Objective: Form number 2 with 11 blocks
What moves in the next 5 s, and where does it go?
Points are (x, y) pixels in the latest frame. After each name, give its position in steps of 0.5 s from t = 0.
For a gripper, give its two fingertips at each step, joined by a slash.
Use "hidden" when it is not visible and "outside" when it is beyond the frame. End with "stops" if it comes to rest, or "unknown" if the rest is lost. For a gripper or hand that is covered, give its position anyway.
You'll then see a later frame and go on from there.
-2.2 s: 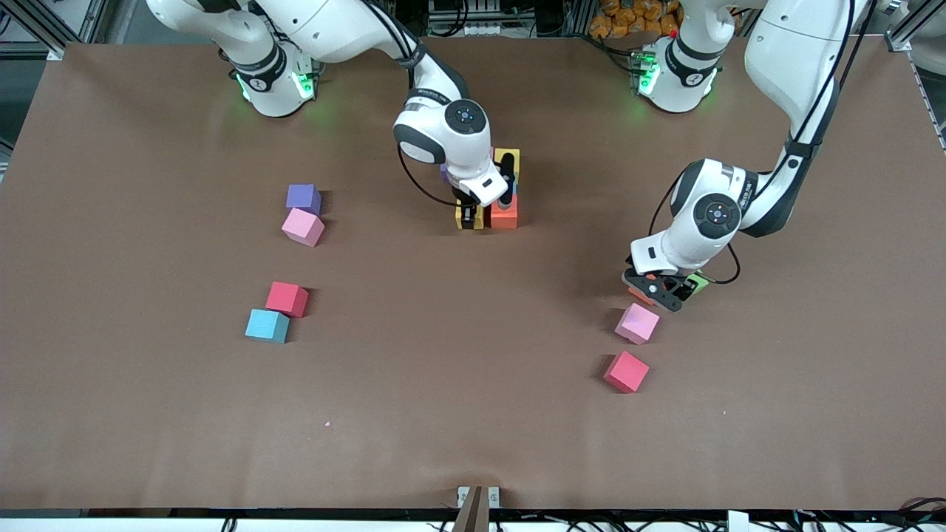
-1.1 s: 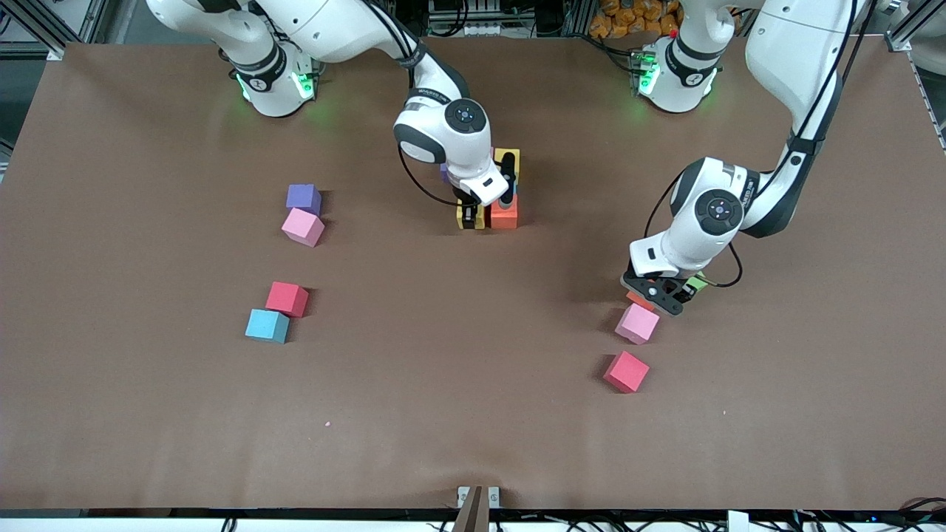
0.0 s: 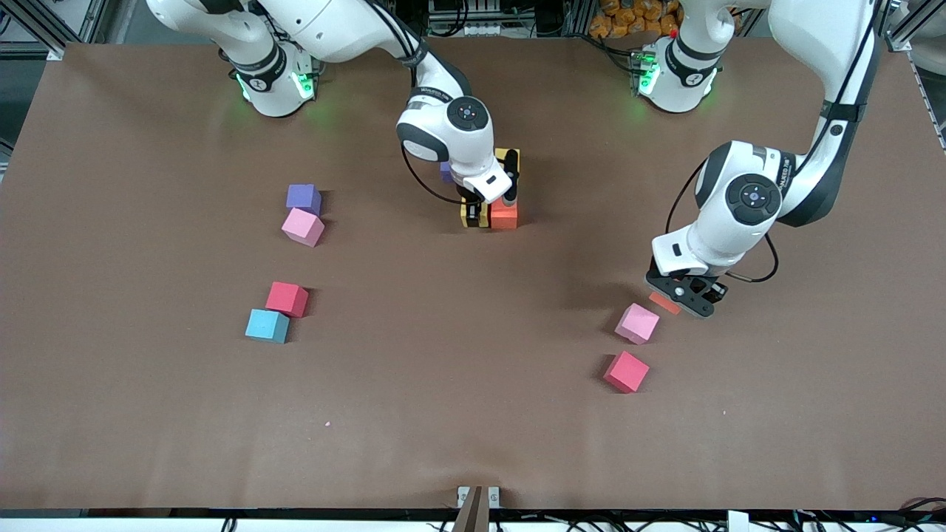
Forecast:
orange block: (667, 297) (674, 297) (677, 297) (669, 294) (649, 286) (609, 270) (551, 244) (499, 223) (461, 210) (439, 205) (434, 199)
robot's left gripper: (660, 284)/(686, 300) (670, 285)/(697, 300) (675, 285)/(704, 301) (669, 284)/(698, 300) (646, 276)/(673, 290) (603, 264)/(631, 273) (542, 239)/(570, 236) (483, 218)/(505, 204) (447, 214)/(458, 192) (433, 213)/(438, 191) (432, 206)/(433, 184)
robot's right gripper: (475, 224)/(476, 203) (477, 223)/(478, 202) (477, 225)/(478, 201) (479, 230)/(481, 198) (473, 222)/(476, 189) (435, 217)/(443, 182) (338, 264)/(360, 228) (267, 295)/(297, 261) (232, 322)/(257, 286) (248, 296)/(275, 265) (243, 255)/(282, 245)

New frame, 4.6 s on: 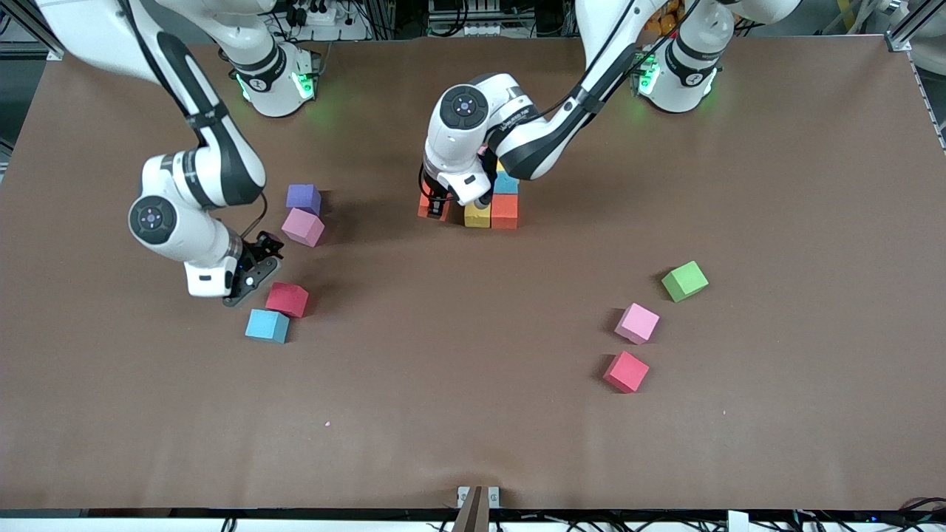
orange block: (433, 204) (435, 197) (441, 200) (446, 204) (448, 205) stops
pink block: (303, 226) (303, 226) (303, 226) (303, 226) (303, 226) (303, 227) (303, 228) (305, 233) (321, 245) (377, 249) (427, 246)
robot's left gripper: (433, 212)/(436, 189) (435, 206)/(435, 183) (446, 208)/(446, 186) (446, 213)/(447, 191) (449, 213)/(451, 192) (451, 214)/(453, 193) (453, 221)/(455, 192) (447, 223)/(449, 188) (455, 228)/(461, 191) (504, 276)/(522, 239) (559, 303)/(596, 279)
robot's right gripper: (247, 285)/(277, 257) (243, 247)/(281, 245) (220, 240)/(261, 244) (249, 224)/(284, 237) (270, 219)/(303, 235) (286, 219)/(320, 232) (288, 217)/(321, 230) (296, 223)/(318, 230) (300, 237)/(324, 241) (360, 242)/(386, 240) (416, 243)/(441, 238)

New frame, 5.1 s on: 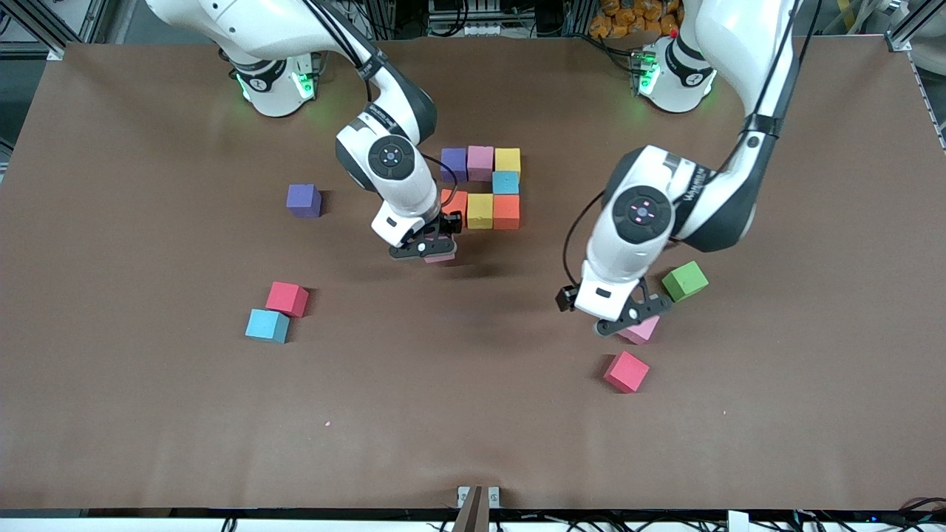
robot's left gripper: (572, 307)/(613, 290) (606, 320)/(654, 320) (618, 312)/(660, 330) (613, 307)/(651, 330) (616, 305)/(653, 327) (623, 310)/(660, 332) (623, 312)/(660, 333) (623, 313)/(657, 332) (624, 318)/(650, 333) (618, 324)/(642, 336) (570, 320)/(595, 330)
robot's right gripper: (423, 241)/(447, 238) (423, 241)/(447, 243) (432, 236)/(455, 238) (434, 233)/(457, 236) (436, 231)/(459, 234) (436, 230)/(459, 234) (433, 227)/(464, 232) (433, 227)/(469, 233) (428, 229)/(467, 235) (352, 255)/(395, 256) (275, 289)/(318, 281)

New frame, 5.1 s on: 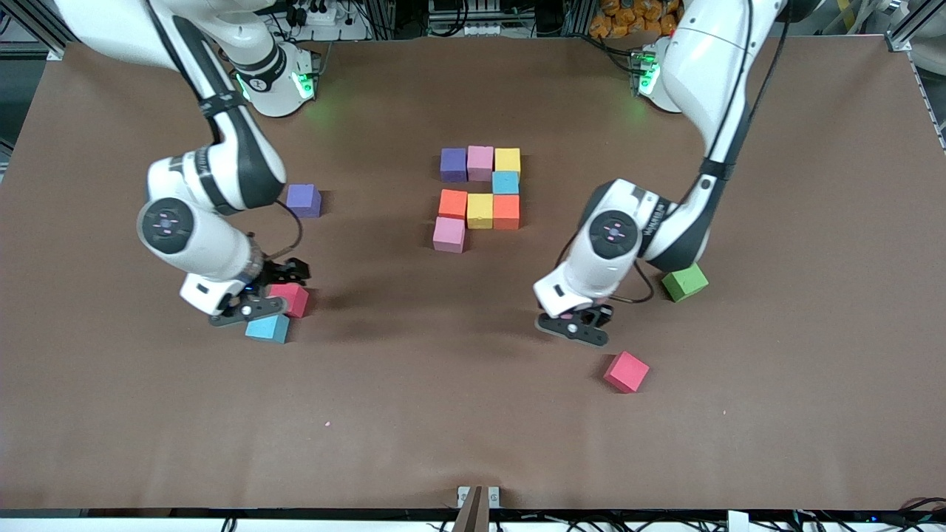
pink block: hidden hidden (457, 281) (455, 275) (451, 266) stops
purple block: (303, 201) (303, 201) (303, 201) (303, 201) (303, 201) (303, 201) (303, 201) (303, 206) (307, 230) (341, 252) (403, 258)
robot's left gripper: (553, 316)/(578, 324) (489, 305)/(515, 307) (449, 284)/(474, 283) (439, 273)/(463, 272) (437, 267)/(460, 266) (438, 262)/(462, 260) (435, 260)/(465, 259) (430, 259)/(468, 259) (424, 261)/(463, 260) (473, 291)/(517, 283) (566, 341)/(609, 326)
robot's right gripper: (257, 292)/(300, 282) (232, 254)/(273, 246) (276, 211)/(314, 207) (286, 199)/(323, 196) (279, 202)/(315, 198) (281, 202)/(316, 198) (286, 203)/(315, 200) (292, 206)/(312, 204) (286, 235)/(308, 228) (321, 253)/(343, 241) (403, 269)/(420, 250)

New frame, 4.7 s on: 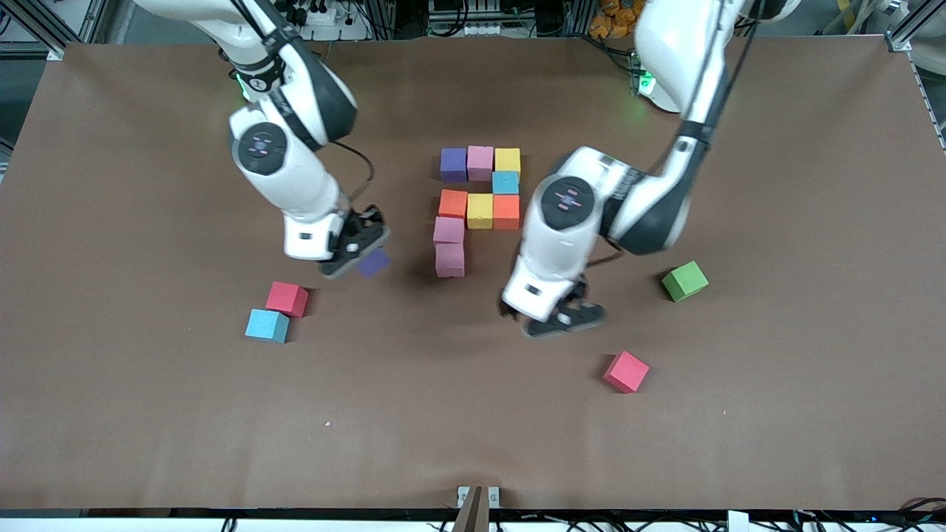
purple block: (370, 260) (435, 255) (477, 256) (483, 261) stops
red block: (625, 371) (625, 371) (625, 371) (625, 371) (625, 371) (625, 371) (625, 371) (625, 371) (623, 370) (617, 368) (611, 356)
robot's left gripper: (517, 317)/(562, 306) (609, 359)/(650, 338) (647, 374)/(678, 344) (629, 386)/(652, 352) (622, 385)/(644, 351) (621, 386)/(643, 353) (619, 388)/(640, 356) (618, 387)/(637, 357) (619, 383)/(633, 361) (613, 382)/(625, 360) (608, 377)/(616, 353)
robot's right gripper: (358, 263)/(378, 247) (442, 264)/(455, 243) (469, 266)/(475, 245) (484, 267)/(487, 247) (479, 270)/(482, 250) (479, 276)/(482, 256) (478, 277)/(481, 257) stops

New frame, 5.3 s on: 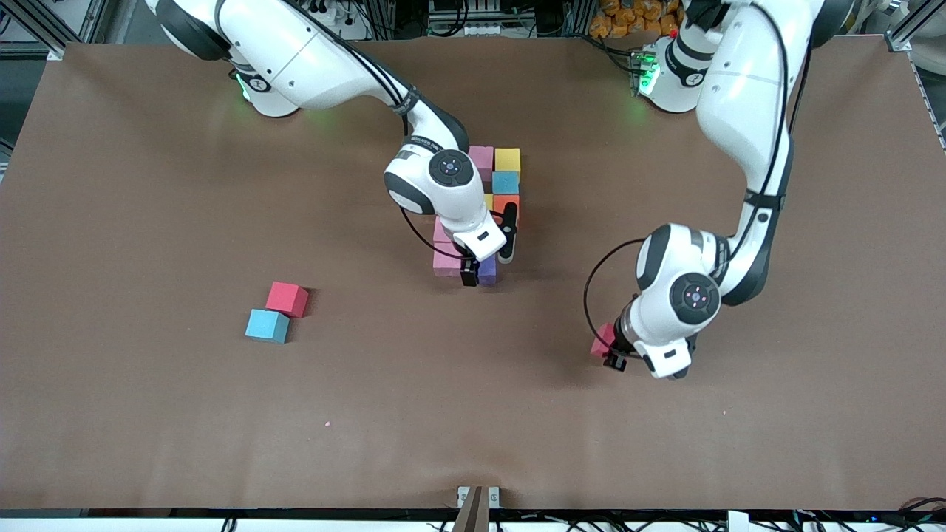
red block: (610, 343) (597, 318) (567, 306) (552, 301) (538, 294) (528, 287) (519, 280) (511, 274) (509, 272) stops
robot's left gripper: (608, 357)/(616, 333) (599, 330)/(604, 305) (563, 318)/(564, 293) (552, 313)/(550, 289) (539, 305)/(537, 281) (527, 296)/(525, 273) (518, 290)/(517, 267) (510, 285)/(510, 262) (508, 283)/(508, 261) (507, 282)/(506, 259) (506, 277)/(506, 252)
robot's right gripper: (474, 283)/(479, 248) (462, 272)/(468, 236) (346, 258)/(374, 220) (230, 265)/(276, 235) (135, 259)/(189, 242) (114, 236)/(169, 230) (74, 223)/(129, 225) (32, 218)/(94, 220) (3, 206)/(66, 211) stops

